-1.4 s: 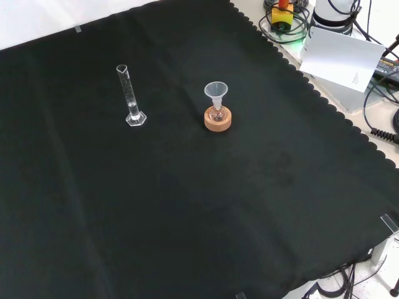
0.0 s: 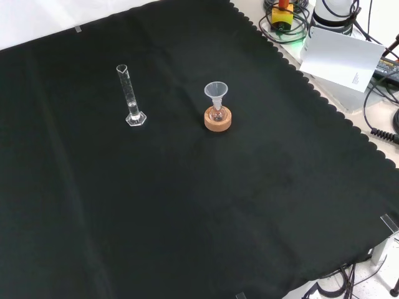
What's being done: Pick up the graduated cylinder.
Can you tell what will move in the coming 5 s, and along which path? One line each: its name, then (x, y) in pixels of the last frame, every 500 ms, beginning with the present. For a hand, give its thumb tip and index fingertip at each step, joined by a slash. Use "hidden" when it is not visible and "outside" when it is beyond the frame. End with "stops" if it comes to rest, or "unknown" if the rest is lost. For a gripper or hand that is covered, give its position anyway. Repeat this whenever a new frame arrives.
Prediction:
five-fingered robot hand: outside outside outside (152, 44)/(109, 31) (146, 59)/(104, 48) (143, 73)/(101, 64) (145, 83)/(104, 77) (147, 91)/(106, 87) (146, 93)/(106, 91) (143, 96)/(108, 94) (140, 98)/(110, 96)

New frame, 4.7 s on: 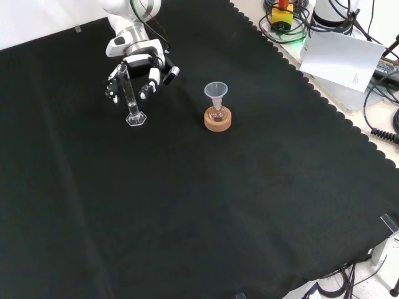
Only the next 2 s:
clear graduated cylinder: (130, 96) (130, 96) (130, 95) (130, 94) (129, 88)
five-fingered robot hand: (142, 97)/(109, 95) (138, 98)/(112, 97) (135, 99)/(116, 99) (133, 99)/(120, 100) (132, 94)/(121, 96)

